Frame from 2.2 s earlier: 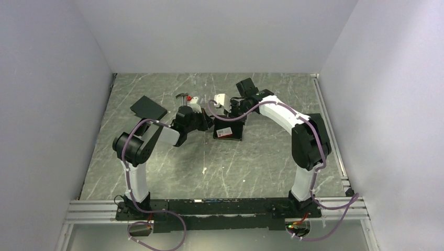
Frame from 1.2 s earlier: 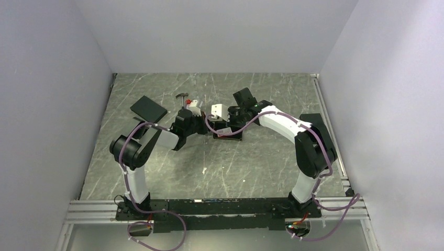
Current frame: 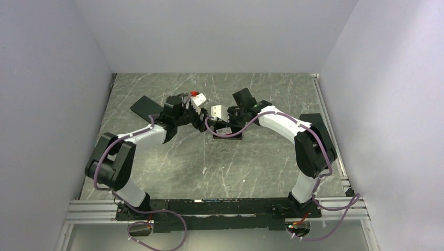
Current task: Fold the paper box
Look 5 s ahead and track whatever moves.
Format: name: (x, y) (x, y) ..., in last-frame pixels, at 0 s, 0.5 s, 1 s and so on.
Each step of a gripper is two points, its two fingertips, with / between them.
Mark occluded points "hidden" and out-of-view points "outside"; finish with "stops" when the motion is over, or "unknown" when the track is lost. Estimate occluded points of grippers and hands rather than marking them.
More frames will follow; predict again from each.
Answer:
robot's left gripper: (207, 111)/(215, 122) (215, 117)/(218, 124) (218, 121)/(219, 123) (220, 123)/(220, 123) (220, 124)/(220, 124) (220, 123)/(220, 123) stops
robot's right gripper: (231, 123)/(231, 123) (231, 124)/(231, 123) (231, 124)/(231, 124) (232, 125)/(232, 124) (232, 130)/(232, 123) (237, 129)/(240, 115) (248, 120)/(253, 106) (249, 123)/(254, 109) (242, 120)/(245, 110) (242, 120)/(244, 113) (240, 121)/(242, 115)

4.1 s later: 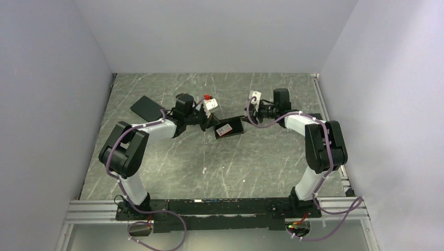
robot's right gripper: (242, 119)/(244, 110) (242, 120)/(244, 113) (240, 120)/(242, 115) (241, 118)/(241, 118) (239, 118)/(240, 118) (238, 119)/(239, 119) (238, 120)/(238, 120) stops

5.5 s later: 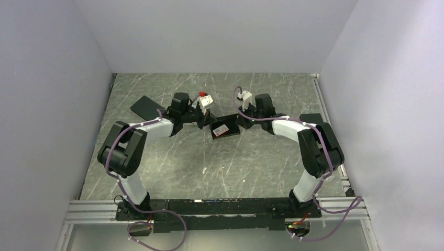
robot's left gripper: (217, 120)/(217, 120) (219, 125)/(219, 125) (219, 125)/(219, 125) (220, 125)/(220, 125) (220, 126)/(220, 126) (220, 128)/(220, 128) (218, 131)/(220, 136) (207, 122)/(214, 127) (210, 124)/(217, 126) stops
robot's right gripper: (235, 123)/(236, 122) (232, 134)/(234, 132) (236, 143)/(239, 137) (239, 134)/(238, 120) (231, 126)/(229, 118) (230, 125)/(230, 125) (231, 133)/(231, 133) (231, 138)/(231, 138) (230, 137)/(230, 137) (230, 140)/(229, 139) (232, 130)/(232, 129)

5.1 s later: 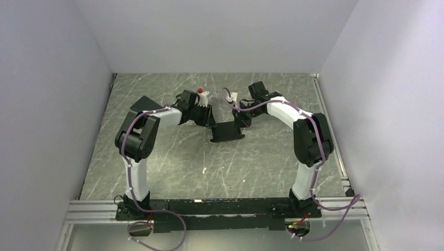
robot's left gripper: (212, 125)/(216, 126) (211, 126)/(218, 127) (205, 129)/(215, 128) (214, 132)/(220, 132) (214, 132)/(219, 132) (214, 132)/(220, 132) (215, 132)/(221, 131) (208, 133)/(217, 131) (213, 133)/(219, 128) (223, 136)/(225, 134) (223, 135)/(224, 132)
robot's right gripper: (232, 128)/(232, 128) (233, 131)/(233, 131) (233, 132)/(233, 131) (234, 131)/(234, 130) (243, 123)/(247, 120) (241, 127)/(247, 127) (240, 129)/(242, 130) (241, 129)/(243, 129) (242, 129)/(243, 129) (243, 129)/(243, 129) (247, 120)/(253, 117)

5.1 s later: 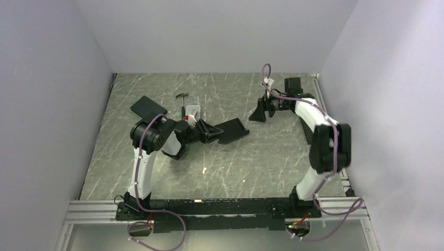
black paper box: (232, 130) (230, 127) (231, 126) (230, 123) (231, 118) (233, 114) (231, 118) (228, 120) (227, 120) (226, 123) (222, 128)
robot's left gripper: (222, 134)/(223, 131) (224, 130)/(224, 127) (226, 130)/(226, 126) (225, 128)/(225, 121) (217, 128)/(217, 117) (198, 116)/(203, 108) (195, 119)/(204, 124) (209, 119)/(215, 126) (221, 115)/(223, 120) (225, 117)/(225, 118) (220, 121)/(220, 123)
robot's right gripper: (249, 119)/(255, 111) (240, 143)/(236, 123) (237, 138)/(233, 124) (235, 128)/(234, 123) (233, 125)/(234, 120) (240, 118)/(242, 114) (236, 122)/(237, 120) (233, 120)/(233, 120) (230, 121)/(230, 120) (230, 123)/(230, 122) (240, 118)/(242, 107)

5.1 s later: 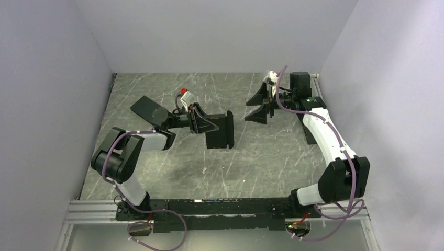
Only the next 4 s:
black paper box: (220, 130) (220, 140) (219, 141) (219, 141) (215, 141) (207, 139) (210, 129) (213, 132) (211, 129)
robot's left gripper: (219, 125)/(219, 127) (221, 134)/(219, 137) (221, 135)/(219, 138) (220, 134)/(219, 136) (218, 133)/(217, 135) (217, 130)/(216, 130) (216, 120)/(216, 120) (218, 123)/(217, 127) (217, 123)/(217, 126)
robot's right gripper: (245, 118)/(246, 104) (236, 130)/(234, 117) (234, 128)/(234, 126) (233, 128)/(233, 127) (232, 132)/(231, 128) (228, 136)/(227, 130) (237, 129)/(240, 113) (235, 106)/(236, 108) (229, 114)/(229, 115)

